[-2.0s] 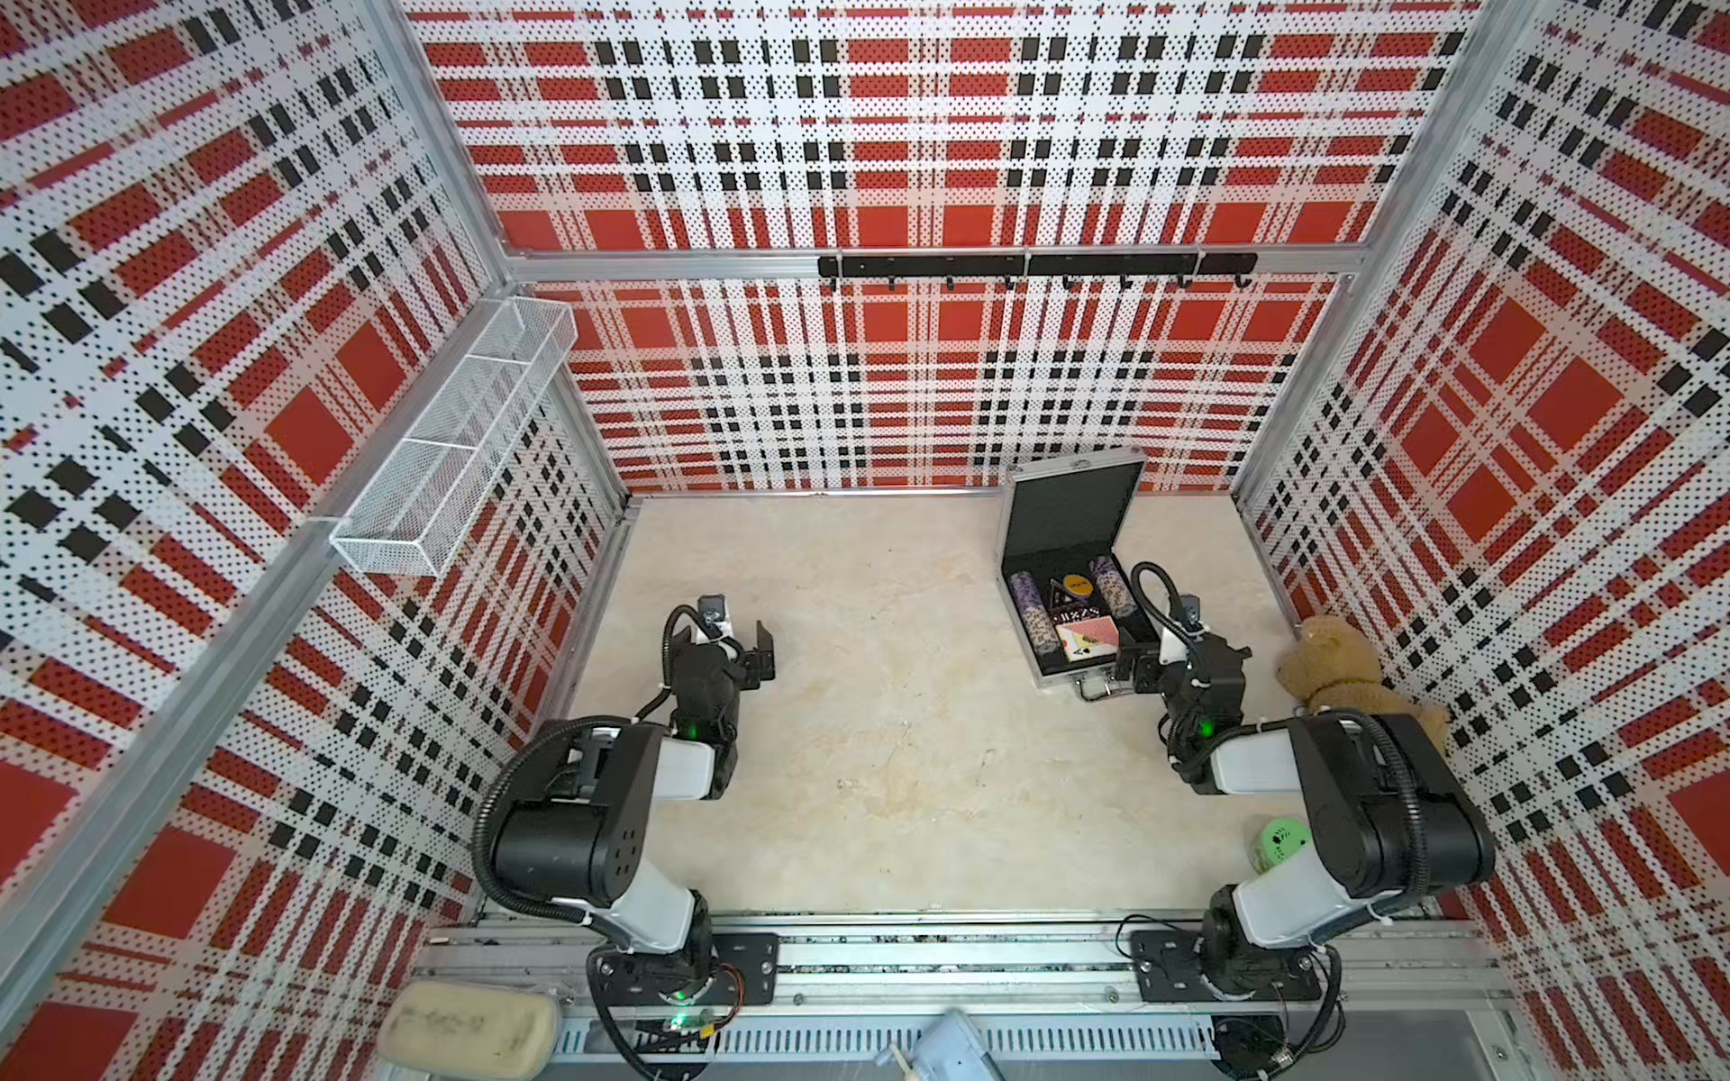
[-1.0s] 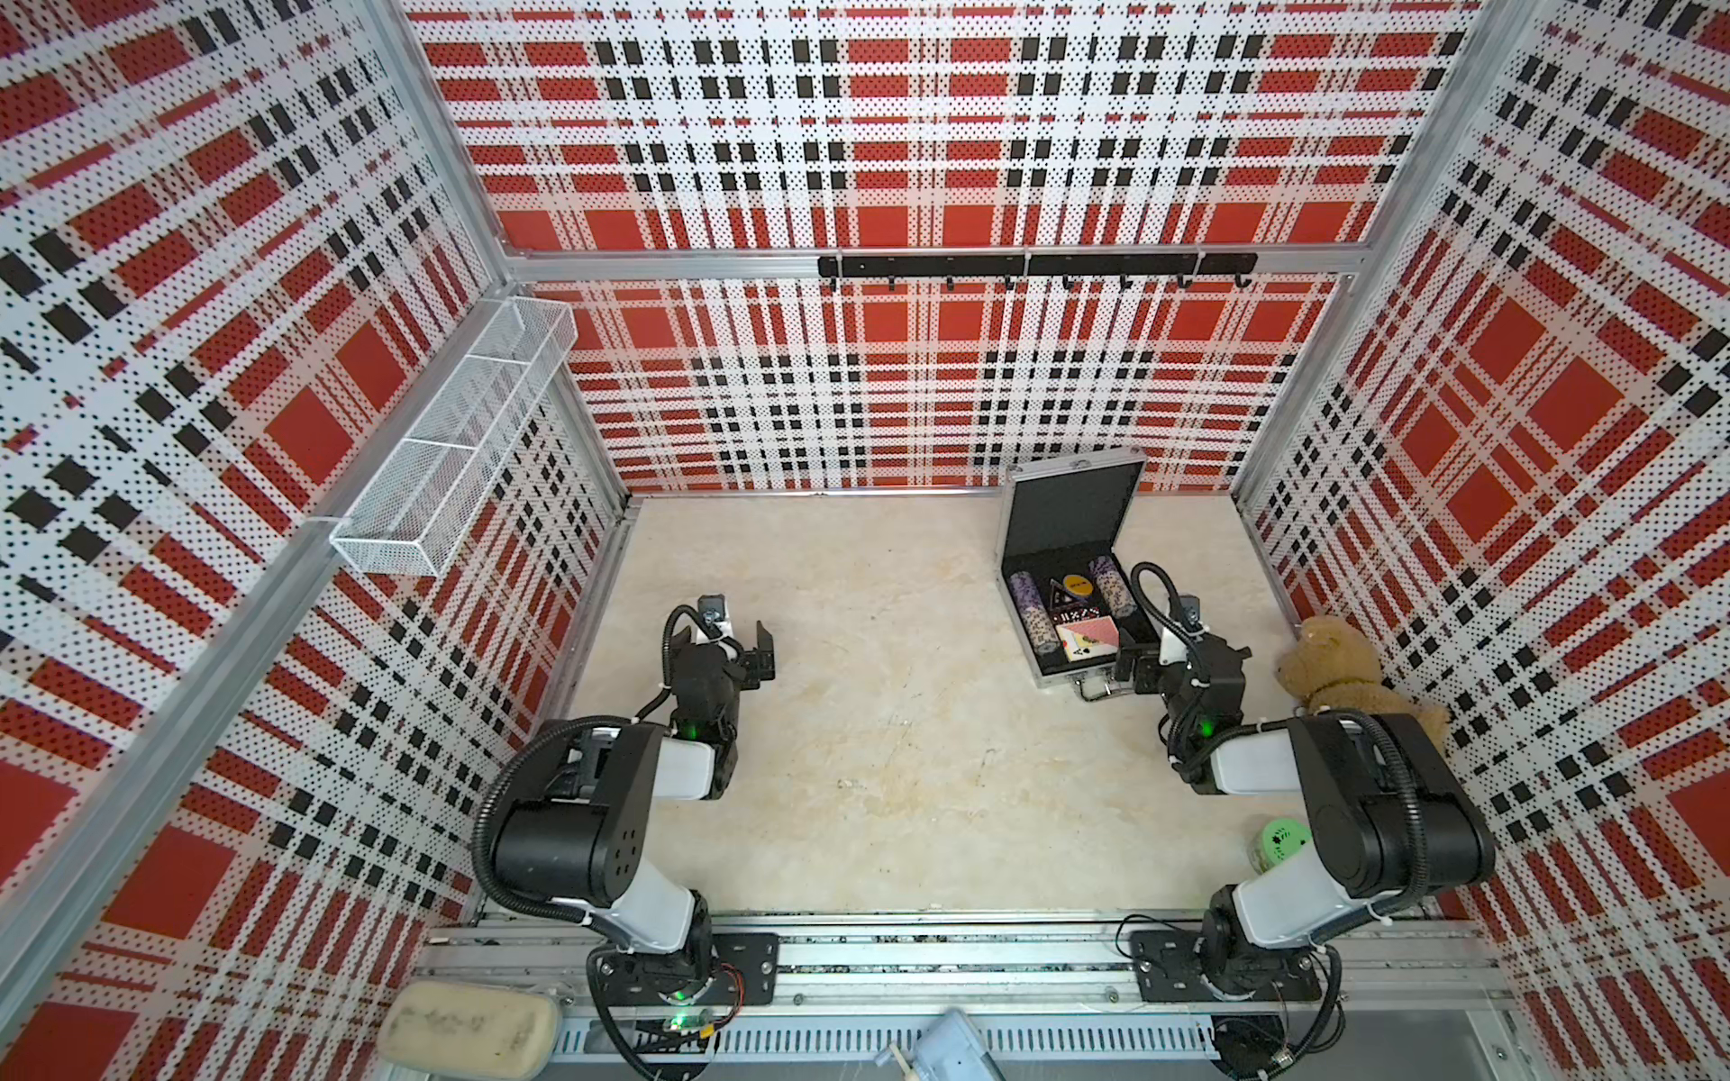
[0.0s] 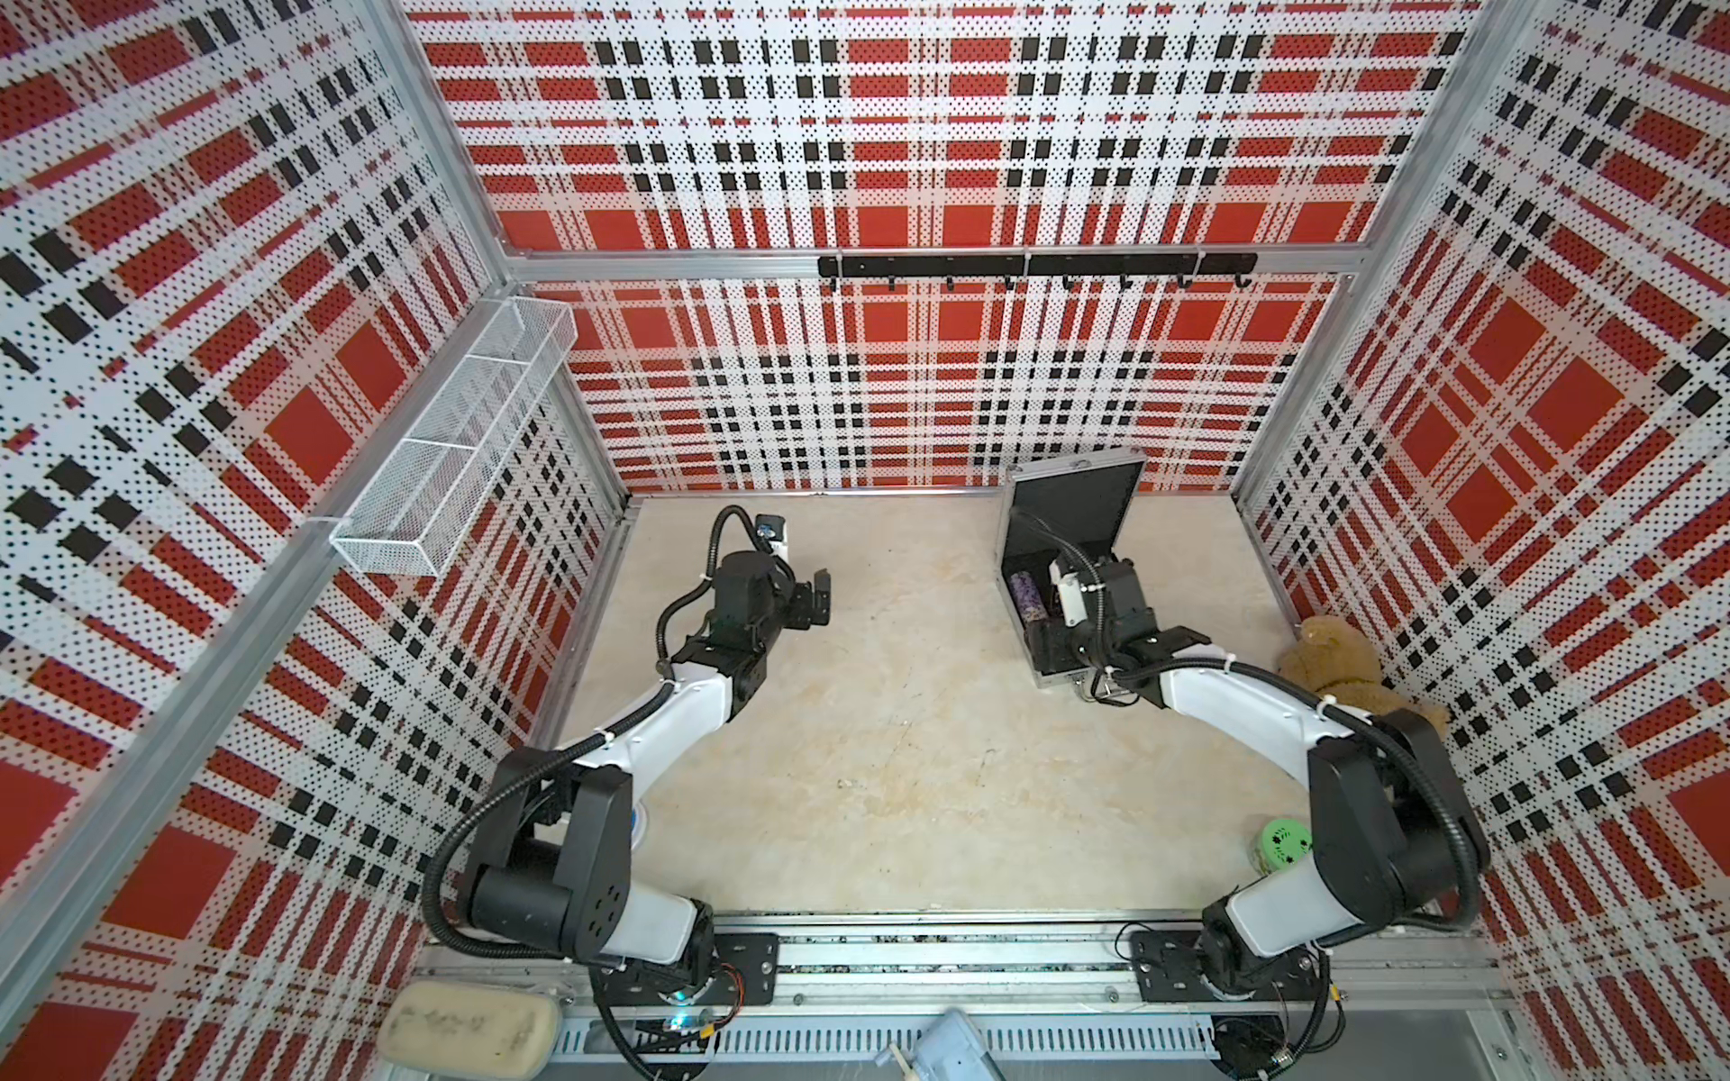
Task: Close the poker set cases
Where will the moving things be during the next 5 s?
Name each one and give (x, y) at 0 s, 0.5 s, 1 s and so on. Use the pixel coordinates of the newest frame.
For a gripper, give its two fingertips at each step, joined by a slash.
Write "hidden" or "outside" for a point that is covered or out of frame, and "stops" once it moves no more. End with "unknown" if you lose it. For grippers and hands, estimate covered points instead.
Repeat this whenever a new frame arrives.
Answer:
silver poker set case: (1073, 576) (1073, 576) (1073, 576) (1065, 576) (1051, 576) (1049, 576) (1049, 576) (1044, 575) (1010, 574) (965, 600) (943, 656)
robot's left gripper: (757, 569)/(824, 574) (786, 607)/(848, 609) (788, 612)/(849, 613) (785, 613)/(847, 613) (782, 617)/(843, 617) (780, 624)/(841, 624) (794, 625)/(854, 626) stops
robot's right gripper: (1027, 636)/(1077, 626) (1017, 659)/(1055, 654) (1009, 660)/(1034, 657) (1004, 654)/(1014, 653) (969, 655)/(982, 652) (1003, 651)/(1030, 648) (1098, 634)/(1122, 636) (1096, 649)/(1103, 650) (1057, 647)/(1063, 647) (1023, 677)/(1027, 677) (1010, 730)/(1014, 730)

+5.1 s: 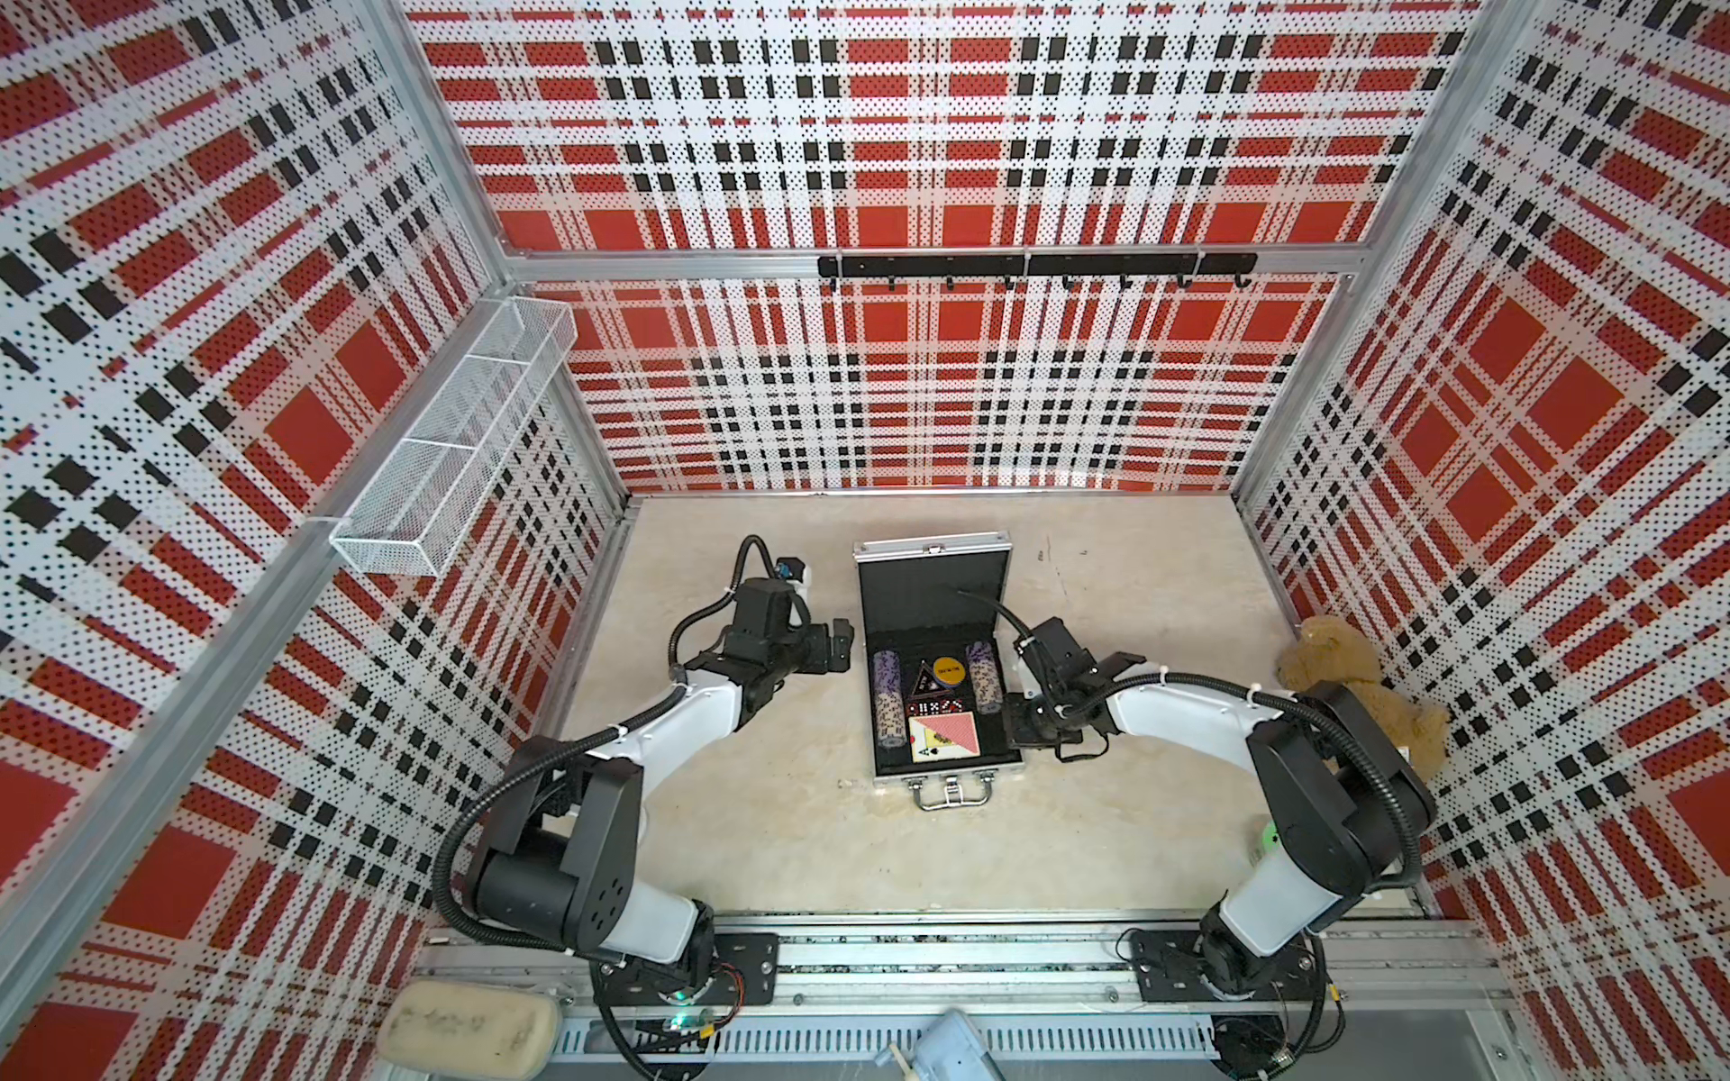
silver poker set case: (938, 668) (935, 686) (935, 689) (935, 689) (935, 689) (936, 697) (938, 728) (938, 732) (940, 730) (950, 718) (951, 712)
robot's left gripper: (792, 632)/(853, 633) (792, 645)/(854, 648) (783, 658)/(847, 659) (779, 677)/(843, 674) (770, 710)/(833, 702) (771, 719)/(830, 704) (767, 719)/(826, 701) (819, 737)/(878, 730) (848, 754)/(905, 751) (872, 761)/(926, 758) (893, 764)/(949, 765)
robot's right gripper: (1008, 739)/(1013, 739) (997, 764)/(1007, 765) (1020, 741)/(1046, 745) (1029, 614)/(1058, 623) (1012, 536)/(1036, 545) (993, 563)/(1009, 569) (1017, 646)/(1038, 655) (1002, 669)/(1033, 679) (974, 664)/(1001, 673) (949, 632)/(971, 639) (962, 619)/(988, 626)

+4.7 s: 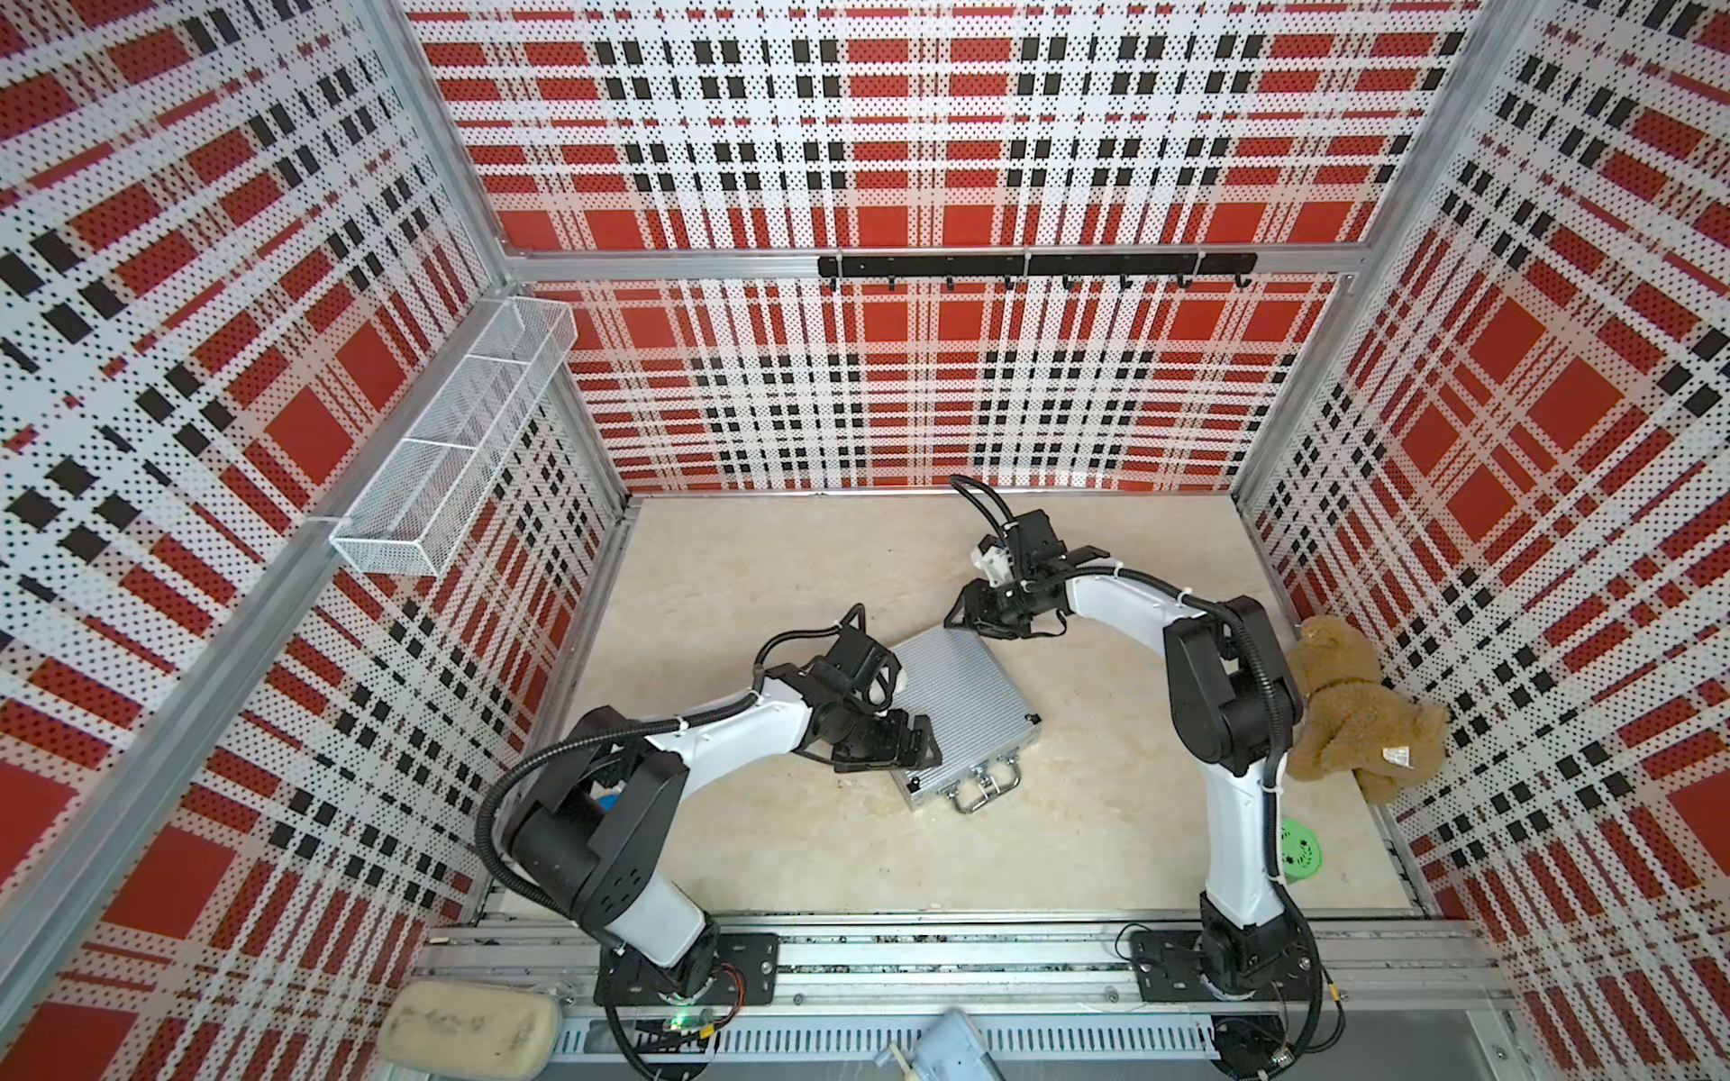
robot's left gripper: (887, 765)/(941, 763) (862, 736)/(918, 734) (855, 641)/(907, 648) (884, 642)/(921, 654) stops
robot's right gripper: (944, 624)/(966, 630) (988, 612)/(1016, 622) (994, 717)/(1023, 732) (997, 761)/(1023, 777) (987, 761)/(1010, 778) (983, 778)/(1003, 793) (991, 781)/(1011, 797) (992, 776)/(1011, 792) (993, 774)/(1010, 789) (991, 772)/(1009, 786) (973, 739)/(989, 753)

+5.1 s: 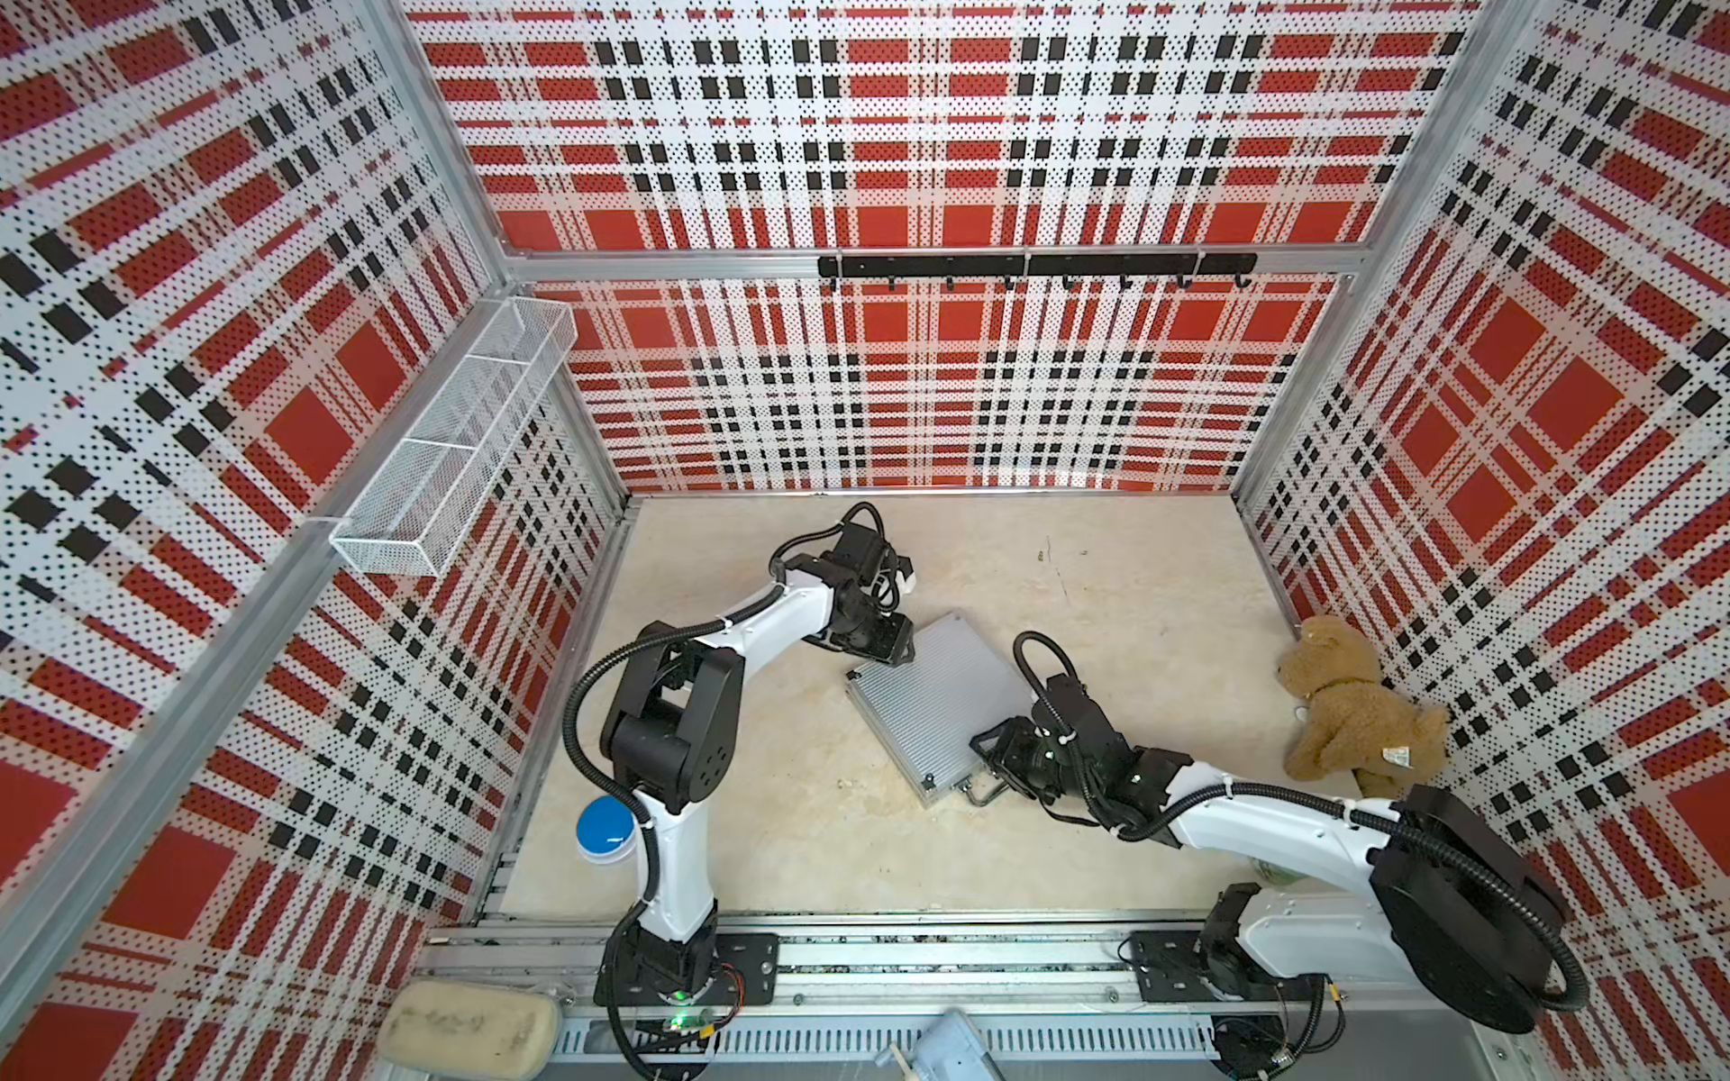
robot's left gripper: (887, 652)/(913, 659) (887, 652)/(913, 659) (887, 652)/(913, 659) (887, 652)/(913, 660) (888, 652)/(913, 659) (891, 651)/(914, 658) (890, 647)/(912, 653) (878, 645)/(918, 655) (803, 608)/(862, 614) (720, 642)/(784, 641) (696, 656)/(762, 656)
robot's right gripper: (973, 741)/(988, 755) (991, 754)/(1000, 761) (995, 774)/(999, 777) (998, 779)/(1001, 782) (999, 777)/(1001, 779) (995, 773)/(998, 775) (989, 764)/(991, 766) (1012, 748)/(1026, 759) (1058, 657)/(1096, 675) (1096, 623)/(1159, 630) (1117, 646)/(1182, 644)

